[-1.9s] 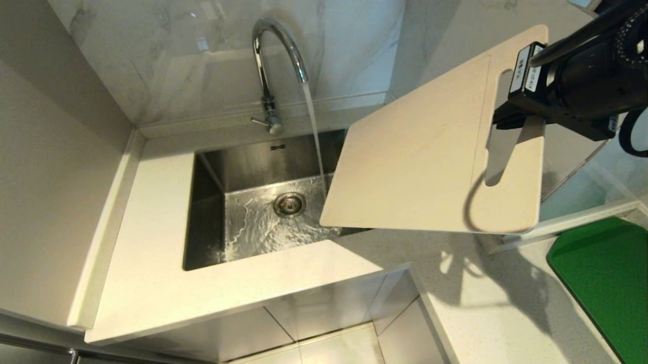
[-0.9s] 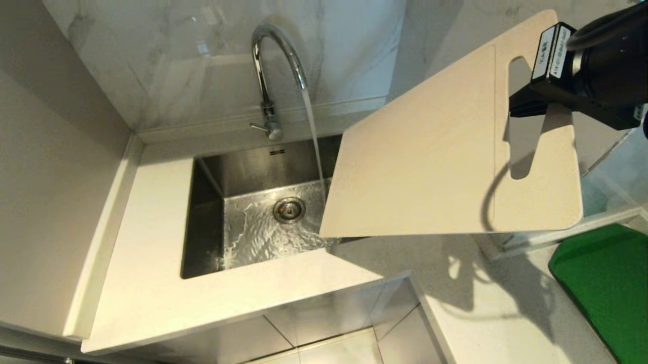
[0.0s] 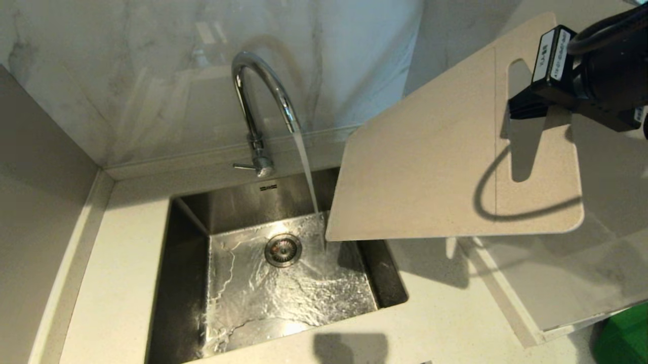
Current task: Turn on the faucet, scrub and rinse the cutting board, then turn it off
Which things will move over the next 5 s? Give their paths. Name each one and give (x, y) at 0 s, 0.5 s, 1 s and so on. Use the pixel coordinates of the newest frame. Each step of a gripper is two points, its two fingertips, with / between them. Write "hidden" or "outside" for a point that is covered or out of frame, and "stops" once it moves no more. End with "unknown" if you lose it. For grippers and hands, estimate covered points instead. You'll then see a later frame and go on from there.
beige cutting board: (466, 147) (426, 167) (386, 188) (353, 205) (348, 208) (343, 211) (348, 212) (365, 202) (381, 186) (384, 194) (366, 208)
yellow and green sponge: hidden hidden hidden hidden hidden hidden hidden hidden (19, 144) (155, 116) (256, 129)
robot's left gripper: outside outside outside outside outside outside outside outside (25, 156)/(26, 156) (173, 132)/(173, 131) (269, 147)/(270, 146)
robot's right gripper: (505, 106)/(513, 109) (492, 123)/(499, 126) (427, 151)/(433, 154) (392, 174)/(398, 177) (390, 177)/(396, 179) (381, 179)/(387, 181) (382, 180)/(388, 183) (401, 157)/(408, 159) (423, 142)/(430, 145) (423, 146)/(431, 149) (403, 153)/(411, 157)

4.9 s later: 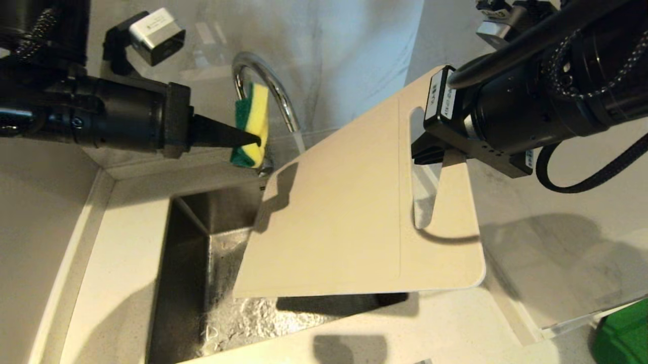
beige cutting board: (370, 203) (351, 231) (356, 235) (355, 236) (354, 237) (358, 235) (361, 237) (370, 239) (358, 239) (354, 251) (342, 262)
yellow and green sponge: (250, 126) (290, 145) (300, 169) (277, 219) (254, 270) (233, 260) (271, 205) (290, 202) (249, 220) (215, 194) (160, 158)
robot's left gripper: (259, 145)/(260, 144) (298, 161)/(299, 161) (313, 178)/(314, 178) (305, 227)/(306, 228) (259, 285)/(260, 285) (237, 286)/(237, 286) (276, 190)/(277, 190) (295, 218)/(296, 218) (254, 233)/(254, 233) (215, 232)/(216, 232) (171, 176)/(171, 175)
robot's right gripper: (408, 151)/(415, 154) (387, 168)/(395, 171) (388, 167)/(396, 170) (387, 167)/(395, 170) (386, 166)/(393, 169) (387, 166)/(395, 169) (389, 171)/(397, 174) (389, 170)/(396, 173) (386, 170)/(393, 172) (385, 172)/(392, 175) (377, 200)/(384, 202)

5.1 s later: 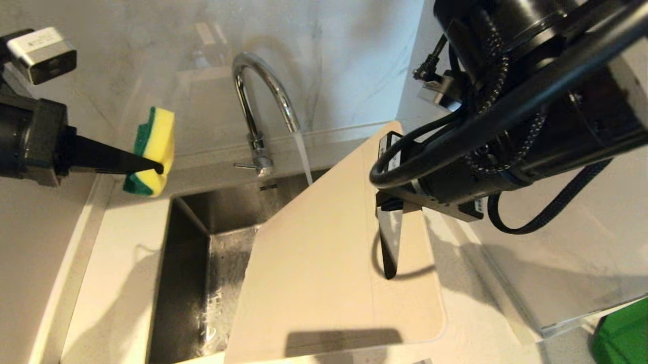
beige cutting board: (339, 263) (325, 225) (337, 209) (338, 203) (341, 199) (348, 197) (394, 202) (450, 204) (483, 224) (506, 264) (511, 294)
yellow and green sponge: (151, 153) (114, 133) (88, 149) (86, 164) (85, 171) (80, 170) (76, 171) (74, 175) (74, 178) (74, 180) (73, 183)
robot's left gripper: (163, 172)/(164, 172) (128, 153)/(129, 152) (104, 172)/(104, 172) (105, 193)/(105, 192) (100, 195)/(100, 195) (96, 194)/(97, 194) (93, 193)/(93, 193) (90, 201)/(90, 201) (91, 203)/(91, 203) (91, 206)/(91, 205) (90, 208)/(90, 208)
robot's right gripper: (374, 200)/(381, 202) (357, 190)/(362, 192) (372, 181)/(376, 182) (376, 177)/(381, 179) (374, 154)/(379, 157) (388, 154)/(393, 157) (430, 161)/(436, 164) (483, 146)/(490, 150) (507, 162)/(514, 165) (549, 200)/(558, 202) (568, 236)/(577, 237)

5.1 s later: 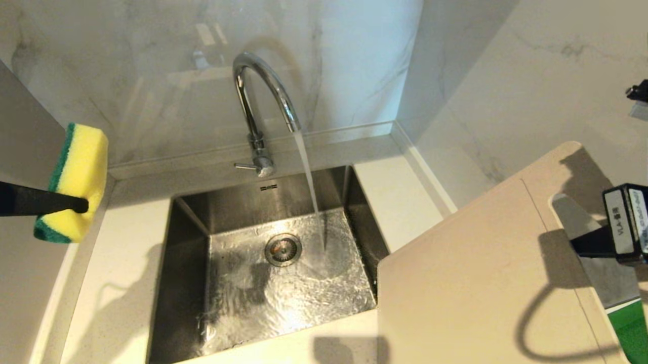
beige cutting board: (511, 298) (501, 304) (474, 317) (433, 326) (409, 332) (384, 339) (365, 335) (357, 325) (359, 316) (361, 318) (366, 321)
yellow and green sponge: (73, 183) (67, 185) (62, 188) (61, 195) (62, 197) (63, 197) (63, 198) (59, 200) (53, 206) (47, 215) (43, 224)
robot's left gripper: (89, 209)/(89, 209) (84, 211)/(84, 211) (78, 213)/(78, 213) (77, 220)/(77, 220) (79, 221)/(79, 221) (80, 222)/(80, 222) (85, 221)/(85, 221) (76, 226)/(76, 226) (68, 231)/(67, 231) (63, 244)/(63, 244) (58, 253)/(58, 254)
robot's right gripper: (568, 240)/(578, 241) (555, 246)/(564, 247) (544, 275)/(554, 273) (511, 289)/(523, 286) (494, 306)/(506, 302) (471, 314)/(482, 310) (445, 307)/(455, 304) (437, 301)/(446, 299) (445, 295)/(454, 294) (447, 296)/(456, 295) (461, 301)/(471, 300)

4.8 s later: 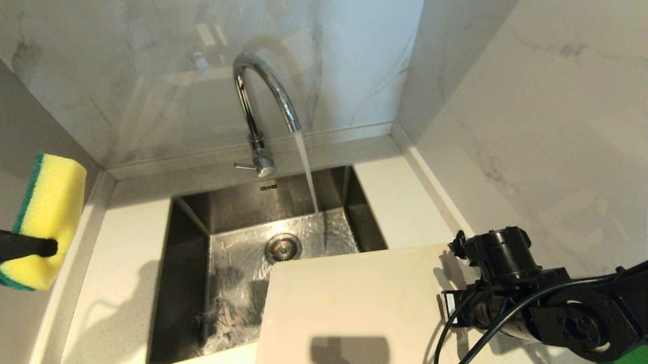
yellow and green sponge: (43, 222) (43, 227) (38, 228) (31, 227) (24, 226) (2, 229) (2, 229) (0, 240) (0, 254) hidden hidden
robot's left gripper: (59, 250)/(58, 250) (59, 256)/(58, 257) (58, 257)/(58, 257) (56, 251)/(56, 252) (39, 256)/(39, 257) (17, 258)/(16, 258) (16, 259)/(15, 259) (2, 270)/(0, 270) outside outside outside
robot's right gripper: (452, 300)/(461, 299) (458, 302)/(479, 300) (447, 302)/(489, 298) (440, 295)/(476, 296) (525, 278)/(527, 278) outside outside stops

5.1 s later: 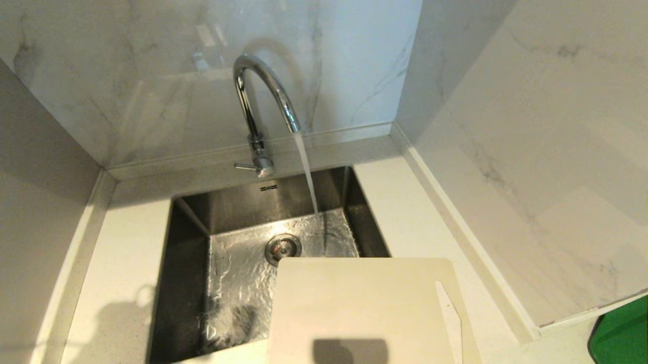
yellow and green sponge: hidden hidden hidden hidden hidden hidden (0, 253) hidden hidden hidden (0, 275)

